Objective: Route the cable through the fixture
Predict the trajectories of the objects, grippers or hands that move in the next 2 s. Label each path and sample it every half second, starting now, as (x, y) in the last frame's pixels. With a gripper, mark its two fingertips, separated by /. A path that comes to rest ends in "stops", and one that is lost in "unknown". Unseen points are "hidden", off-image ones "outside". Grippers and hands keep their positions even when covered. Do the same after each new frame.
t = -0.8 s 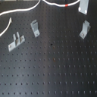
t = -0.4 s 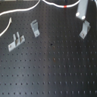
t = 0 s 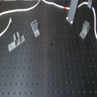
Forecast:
white cable with colored tape: (80, 5) (79, 10) (79, 12) (78, 13) (75, 14)
robot gripper: (90, 8)/(91, 7) (86, 18)/(88, 16) (83, 20)/(85, 19) (80, 22)/(83, 20) (77, 22)/(79, 21)

